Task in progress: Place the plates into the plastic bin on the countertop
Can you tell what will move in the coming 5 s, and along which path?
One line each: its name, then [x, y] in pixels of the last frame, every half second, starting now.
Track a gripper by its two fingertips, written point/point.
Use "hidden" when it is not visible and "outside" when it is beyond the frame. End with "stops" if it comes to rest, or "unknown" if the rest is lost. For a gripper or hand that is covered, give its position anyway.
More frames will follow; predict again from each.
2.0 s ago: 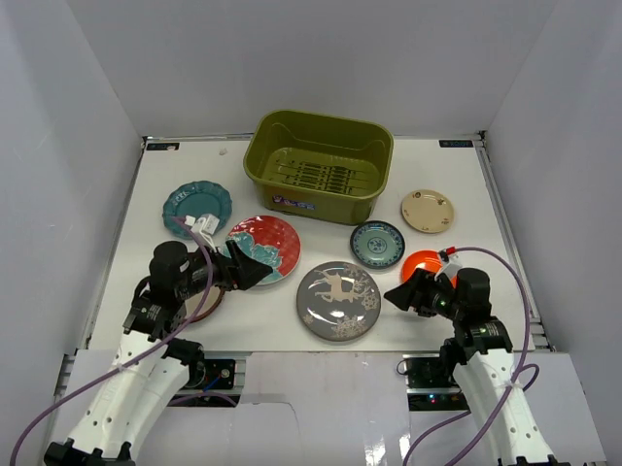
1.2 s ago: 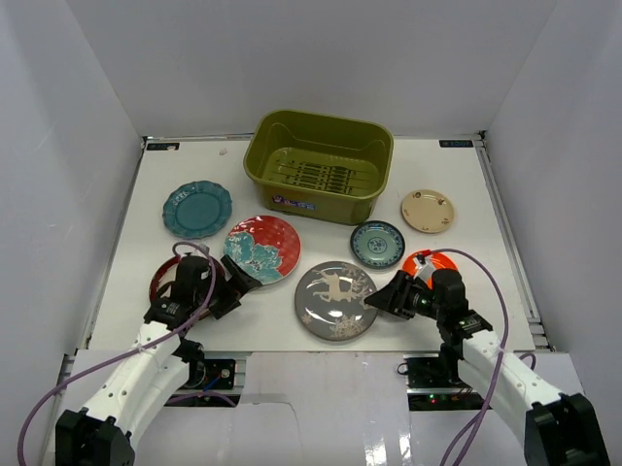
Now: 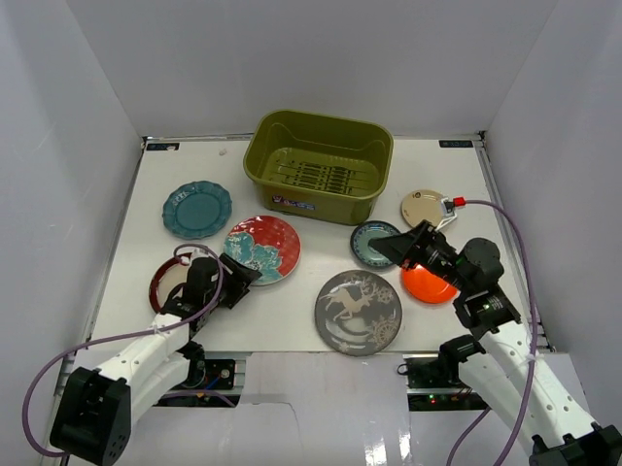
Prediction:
grey reindeer plate: [358, 313] [371, 302] [366, 306] [358, 303] [349, 295] [338, 258] [322, 197] [319, 134] [324, 162] [323, 174] [323, 178]
robot's left gripper: [247, 288]/[259, 273] [287, 294]/[302, 291] [312, 313]/[331, 316] [318, 305]/[326, 305] [308, 300]/[322, 300] [272, 257]/[299, 253] [248, 279]/[271, 264] [242, 290]/[266, 274] [240, 296]/[262, 276] [244, 285]/[259, 266] [248, 274]/[250, 271]
robot's right gripper: [369, 241]/[369, 241] [386, 294]/[403, 300] [390, 302]/[413, 314] [382, 304]/[388, 308] [378, 298]/[379, 298] [372, 256]/[372, 257] [357, 184]/[357, 184] [353, 128]/[353, 129] [348, 156]/[349, 157] [334, 158]/[357, 166] [344, 164]/[365, 167]

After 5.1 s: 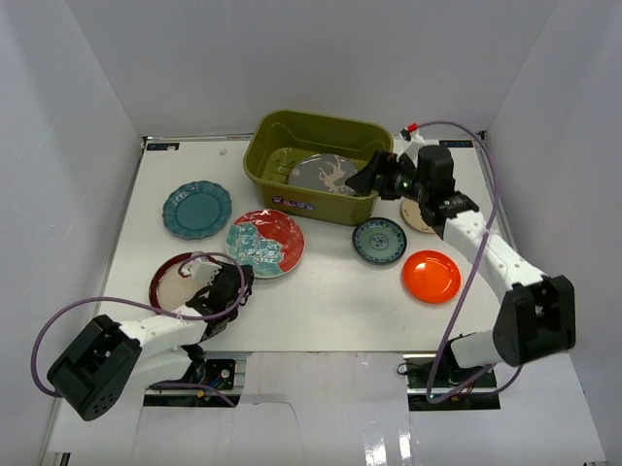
red plate with teal flower: [265, 244] [276, 260] [304, 291] [316, 296] [317, 273] [319, 204] [323, 148] [321, 162] [322, 169] [325, 172] [326, 175]
robot's left gripper: [247, 270]/[249, 268] [251, 277]/[253, 275] [271, 295]/[273, 294] [281, 299]/[282, 298] [277, 280]/[288, 273] [222, 193]/[247, 177] [171, 217]/[182, 193] [165, 237]/[177, 215] [169, 229]/[179, 212] [175, 225]/[176, 221] [172, 217]/[173, 215]
robot's right gripper: [347, 181]/[368, 184] [345, 281]/[362, 282] [336, 290]/[353, 294] [338, 295]/[355, 297] [346, 286]/[347, 286] [356, 209]/[357, 210] [352, 141]/[353, 142] [344, 162]/[345, 163] [335, 161]/[354, 171] [341, 160]/[360, 164] [321, 236]/[337, 235]

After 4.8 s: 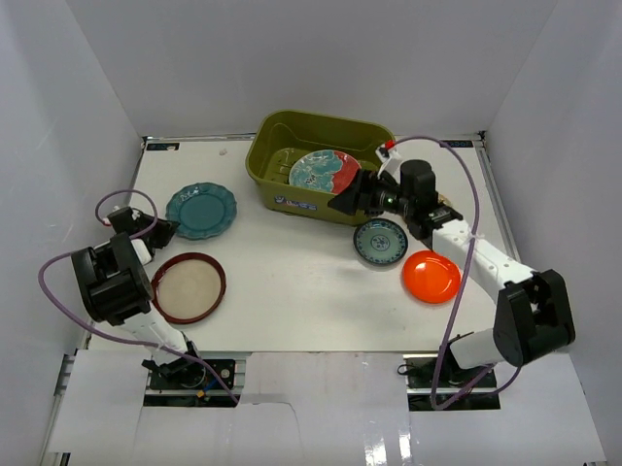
teal scalloped plate: [201, 211] [204, 208] [215, 206] [247, 231] [274, 252] [301, 190] [314, 149] [315, 166] [320, 171] stops
robot's left gripper: [175, 226]/[176, 223] [177, 224]/[177, 222] [184, 214]/[184, 213] [223, 245]/[223, 244] [237, 253]/[237, 251] [238, 233]/[243, 226] [264, 251]/[274, 249] [271, 249]/[286, 255] [260, 243]/[280, 249] [214, 199]/[242, 204] [211, 215]/[239, 215]
robot's right gripper: [328, 202]/[347, 203] [321, 235]/[336, 233] [305, 250]/[320, 254] [295, 256]/[310, 263] [301, 255]/[301, 256] [329, 209]/[331, 209] [336, 141]/[337, 142] [334, 164]/[344, 169] [340, 140]/[367, 146] [259, 276]/[273, 271] [208, 290]/[221, 288]

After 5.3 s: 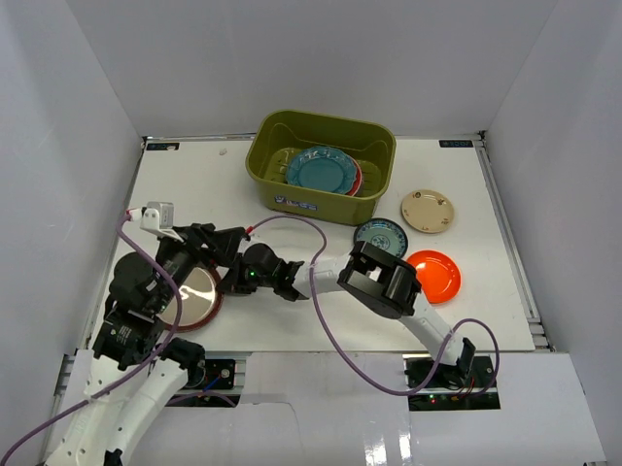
maroon-rimmed beige plate: [186, 295] [255, 256] [311, 150] [323, 166] stops
small blue patterned plate: [379, 241] [379, 241] [379, 241] [379, 241] [379, 241] [380, 241] [379, 246] [352, 248] [339, 196] [333, 148] [326, 162]
small cream plate: [428, 211] [428, 211] [428, 211] [428, 211] [428, 211] [428, 211] [428, 211] [428, 211] [424, 208] [425, 181] [412, 140]
robot's left gripper: [214, 223]/[242, 226] [195, 219]/[225, 223] [217, 229]/[245, 228] [265, 262]/[287, 256] [315, 279]/[333, 275] [345, 257]/[363, 251] [358, 245]/[358, 245] [323, 265]/[323, 265] [308, 186]/[308, 186] [303, 155]/[303, 155] [293, 163]/[316, 155]
robot's right gripper: [218, 287]/[219, 287] [299, 232]/[299, 232] [346, 147]/[347, 147] [349, 162]/[355, 164] [356, 148]/[381, 152] [400, 238]/[401, 239] [401, 265]/[404, 266] [417, 237]/[426, 241] [439, 223]/[451, 237] [443, 212]/[443, 212] [425, 134]/[425, 134]

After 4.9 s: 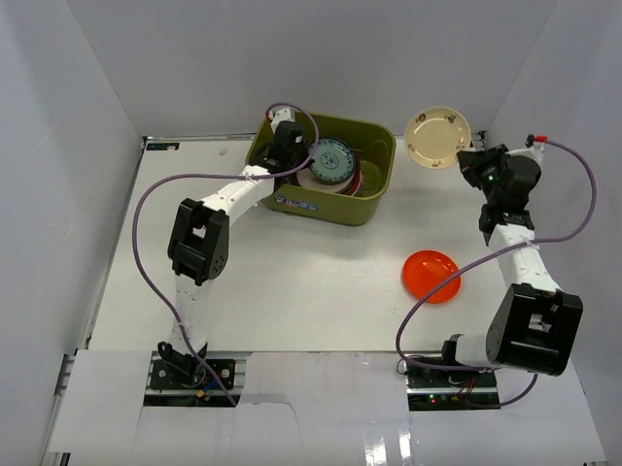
small blue patterned plate: [329, 160] [318, 167] [314, 169] [314, 169] [314, 169] [314, 169] [314, 169] [314, 169] [314, 169] hidden hidden
small cream plate: [437, 138] [351, 145] [317, 163] stops
orange plate: [431, 277] [431, 277] [431, 277] [436, 273] [422, 272] [406, 275] [388, 276] [388, 276] [390, 276] [373, 199] [321, 165]
robot's left gripper: [304, 157]/[308, 156] [284, 151]/[307, 143] [339, 259]/[360, 260] [408, 274]/[424, 277] [401, 273]/[409, 275] [384, 275]/[397, 278] [363, 272]/[382, 275] [353, 262]/[374, 265] [371, 257]/[371, 257] [340, 173]/[340, 173] [290, 159]/[303, 154]
robot's right gripper: [459, 153]/[459, 153] [366, 139]/[366, 140] [347, 142]/[366, 148] [406, 163]/[424, 163] [404, 194]/[421, 193] [403, 194]/[420, 193] [399, 197]/[415, 197] [395, 199]/[410, 199] [397, 198]/[412, 197] [434, 166]/[453, 162] [391, 186]/[407, 186]

